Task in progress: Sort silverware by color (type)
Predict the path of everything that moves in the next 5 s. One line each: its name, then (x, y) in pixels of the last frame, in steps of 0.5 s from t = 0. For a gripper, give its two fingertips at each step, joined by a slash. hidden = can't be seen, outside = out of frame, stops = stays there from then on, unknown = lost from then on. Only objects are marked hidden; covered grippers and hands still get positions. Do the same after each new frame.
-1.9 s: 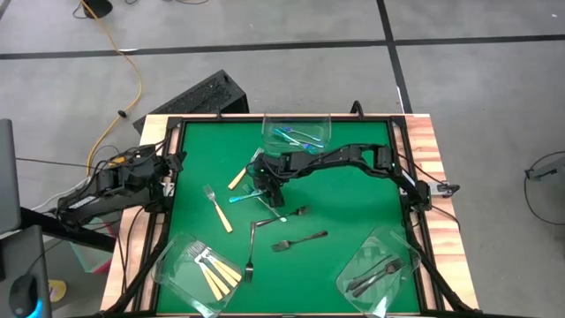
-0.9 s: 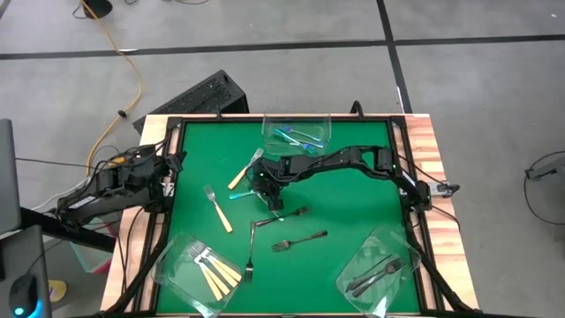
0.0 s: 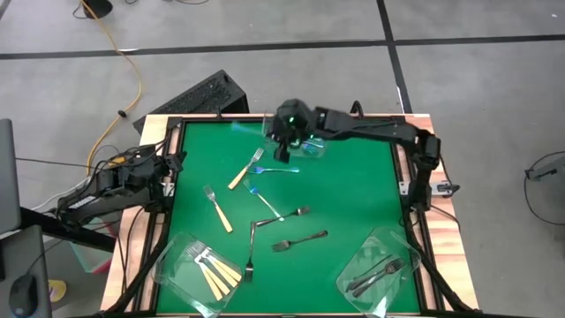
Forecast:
iridescent blue fork: (258, 133) (292, 122) (295, 127) (298, 131) (301, 136) stops
robot's right gripper: (267, 136)/(267, 135) (300, 126)/(301, 126) (304, 140)/(305, 139) (305, 140)/(306, 140) (303, 140)/(305, 138) (295, 134)/(299, 130) (267, 158)/(268, 152) (283, 214)/(282, 207) (283, 225)/(283, 217) (285, 238)/(283, 225) (290, 251)/(288, 238)

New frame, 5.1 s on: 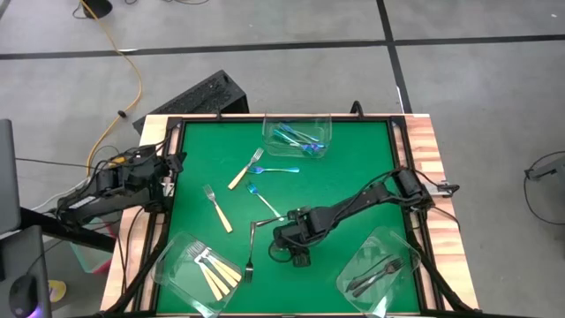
black fork: hidden hidden (299, 240) (328, 230) (350, 223) hidden hidden hidden hidden hidden hidden
robot's right gripper: (291, 251)/(290, 238) (294, 244)/(293, 239) (292, 242)/(292, 241) (290, 219)/(290, 219) (347, 228)/(347, 228) (372, 260)/(372, 260) (372, 272)/(372, 272) (368, 274)/(368, 274) (365, 280)/(363, 277) (364, 283)/(362, 280) (357, 264)/(355, 260)

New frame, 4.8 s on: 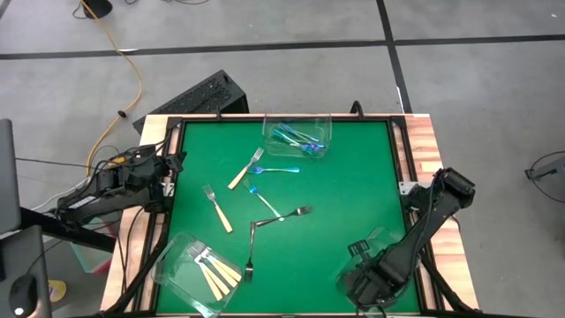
wooden-handled fork: (245, 170) (245, 170) (245, 170) (245, 170) (245, 170) (245, 170) (249, 170) (253, 181) (246, 184) (218, 180) (197, 213)
iridescent blue fork: (274, 170) (274, 170) (274, 170) hidden (274, 170) (274, 170) (275, 170) (284, 177) stops
robot's right gripper: (366, 277)/(364, 273) (340, 233)/(339, 229) (280, 188)/(280, 184) (242, 180)/(242, 171) (231, 180)/(228, 169) (237, 182)/(231, 173) (242, 186)/(238, 178) (244, 188)/(243, 185) (231, 186)/(230, 183) (207, 175)/(207, 171) (190, 212)/(190, 207)

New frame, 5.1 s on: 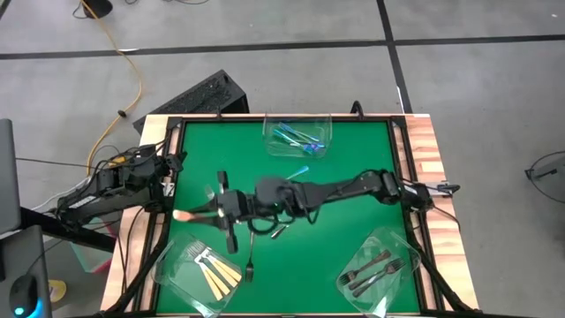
wooden-handled fork: (193, 219) (200, 222) (203, 224) (200, 232) (198, 240) (198, 247) (202, 255) (204, 259) stops
robot's right gripper: (189, 218)/(188, 213) (194, 219)/(196, 214) (197, 221)/(199, 216) (199, 215)/(201, 211) (195, 225)/(196, 222) (189, 243)/(191, 240) (192, 252)/(194, 249) (196, 255)/(198, 252) (197, 254)/(198, 251) (190, 257)/(191, 254) (189, 253)/(190, 249)

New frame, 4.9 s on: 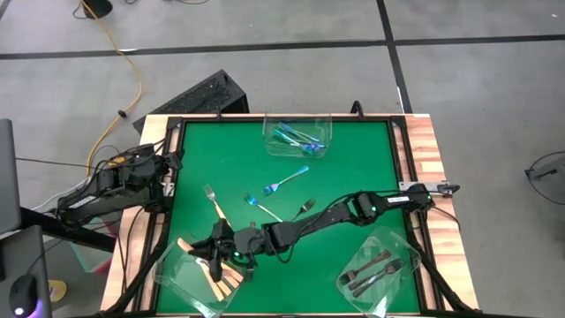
wooden-handled fork: (200, 260) (206, 268) (209, 269) (209, 265) (213, 262) (214, 260) (211, 261) (208, 262) stops
robot's right gripper: (189, 253)/(190, 250) (191, 260)/(192, 257) (195, 263)/(196, 260) (197, 257)/(199, 254) (199, 255)/(201, 252) (199, 254)/(201, 249) (193, 255)/(197, 246) (200, 230)/(204, 219) (262, 191)/(266, 179) (292, 183)/(294, 171) (265, 169)/(266, 158)

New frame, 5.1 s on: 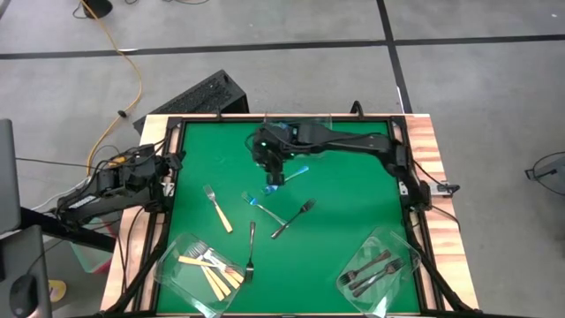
robot's right gripper: (262, 167)/(262, 157) (265, 167)/(262, 158) (281, 175)/(278, 169) (277, 187)/(274, 181) (267, 184)/(264, 178) (267, 182)/(263, 176) (280, 188)/(275, 179) (284, 186)/(280, 177) (283, 189)/(279, 181) (286, 190)/(284, 186) (283, 189)/(282, 188)

